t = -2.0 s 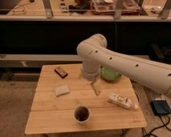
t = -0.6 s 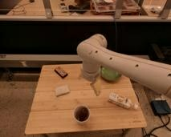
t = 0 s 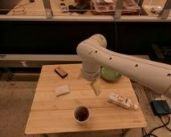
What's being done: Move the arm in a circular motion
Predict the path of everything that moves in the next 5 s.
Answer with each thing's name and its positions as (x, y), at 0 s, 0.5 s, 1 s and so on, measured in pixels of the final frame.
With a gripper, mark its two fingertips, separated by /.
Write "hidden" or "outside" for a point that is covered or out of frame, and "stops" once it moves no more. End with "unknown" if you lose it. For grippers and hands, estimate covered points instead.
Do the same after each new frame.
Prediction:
robot's right gripper: (95, 94)/(79, 80) (86, 90)/(70, 78) (85, 76)/(71, 66) (97, 72)/(83, 61) (110, 76)/(98, 63) (110, 88)/(97, 73) (103, 99)/(87, 84) (82, 100)/(65, 88) (80, 84)/(65, 74) (96, 75)/(82, 64) (113, 78)/(101, 65)

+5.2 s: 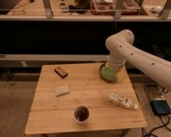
robot's right gripper: (118, 82)/(106, 68) (117, 101)/(104, 83) (96, 109)/(80, 93) (83, 98)/(68, 86) (90, 80)/(77, 68) (107, 78)/(95, 65) (121, 86)/(110, 71) (116, 104)/(103, 85) (91, 109)/(75, 94) (82, 95)/(67, 83) (95, 80)/(82, 67)

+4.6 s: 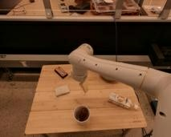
robot's right gripper: (83, 91)/(69, 79) (99, 78)/(86, 66) (112, 81)/(100, 67) (115, 93)/(102, 77) (103, 108)/(87, 91) (82, 106)/(65, 93) (77, 88)/(61, 78) (91, 75)/(77, 64) (108, 79)/(96, 65) (115, 91)/(104, 74) (109, 102)/(95, 85)

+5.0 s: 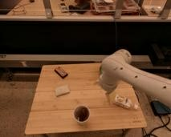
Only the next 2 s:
robot's right gripper: (109, 102)/(95, 85) (88, 104)/(71, 90) (77, 95)/(60, 85) (88, 79)/(73, 68) (105, 77)/(92, 64)

